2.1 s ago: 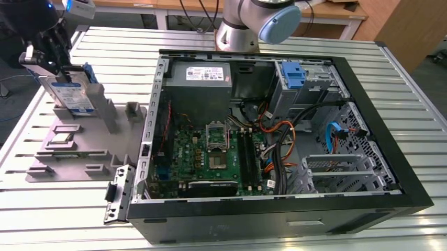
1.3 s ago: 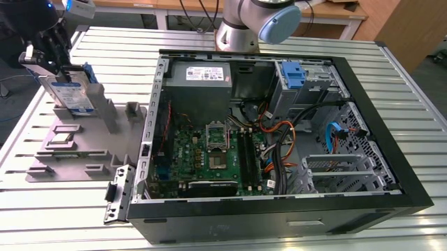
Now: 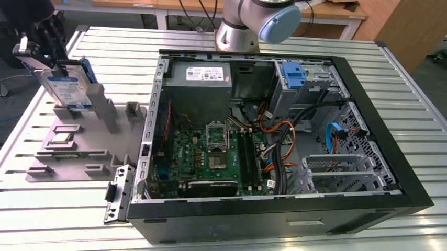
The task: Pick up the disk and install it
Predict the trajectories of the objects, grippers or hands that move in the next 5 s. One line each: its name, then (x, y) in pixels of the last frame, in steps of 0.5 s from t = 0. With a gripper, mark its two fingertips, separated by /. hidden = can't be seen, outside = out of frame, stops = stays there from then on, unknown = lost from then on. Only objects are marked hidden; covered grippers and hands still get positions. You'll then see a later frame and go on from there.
hard disk in blue caddy: (71, 86) (69, 83) (67, 81) (67, 81) (66, 79) (65, 77) (64, 76) (63, 74) stops
gripper: (65, 71)/(60, 79) (62, 67)/(58, 75) (61, 65)/(56, 73) (61, 65)/(56, 73) (61, 65)/(56, 73) (61, 64)/(56, 72) (58, 60)/(53, 68) (56, 55)/(51, 64) stops

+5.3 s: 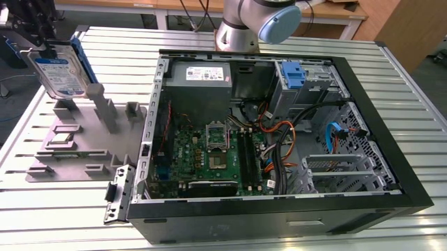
hard disk in blue caddy: (61, 71) (60, 69) (58, 65) (56, 61) (53, 56) (51, 52) (50, 50) (50, 49) (48, 47) (47, 44) (45, 42)
gripper: (54, 52)/(49, 61) (53, 50)/(47, 58) (50, 45)/(45, 54) (47, 40)/(42, 49) (44, 34)/(38, 43) (41, 29)/(35, 37) (40, 27)/(34, 36) (40, 27)/(34, 36) (40, 27)/(34, 35) (38, 23)/(32, 32) (35, 18)/(28, 26)

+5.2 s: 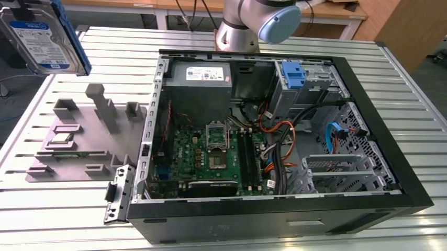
hard disk in blue caddy: (45, 40) (43, 38) (42, 36) (40, 33) (40, 32) (40, 31) (39, 30) (37, 28) (36, 25) stops
gripper: (33, 15)/(26, 23) (31, 11)/(24, 20) (30, 10)/(23, 18) (28, 6)/(21, 15) (28, 5)/(20, 13) (27, 5)/(20, 13) (26, 3)/(19, 11) outside/(17, 8) outside/(15, 4) stops

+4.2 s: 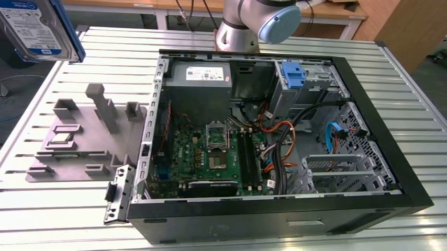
hard disk in blue caddy: (36, 24) (35, 23) (34, 22) (34, 21) (33, 20) (32, 18) (31, 17) (29, 14) (28, 12) stops
gripper: outside/(14, 3) outside/(14, 3) outside/(13, 2) outside outside outside outside outside outside stops

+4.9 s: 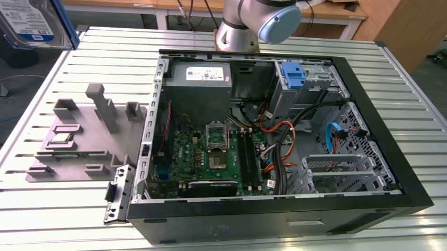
hard disk in blue caddy: (27, 9) (26, 8) (25, 6) (24, 6) (31, 6) (37, 6) (43, 6) (48, 6) (52, 7) (55, 7) (59, 7)

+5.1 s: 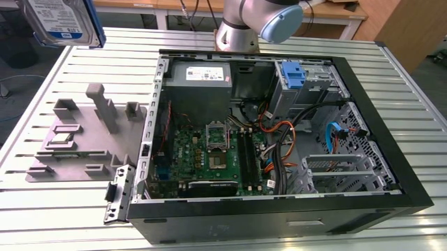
hard disk in blue caddy: (59, 7) (63, 7) (67, 7) (71, 8) (76, 8) (81, 8) (87, 8) (92, 8) (95, 8) stops

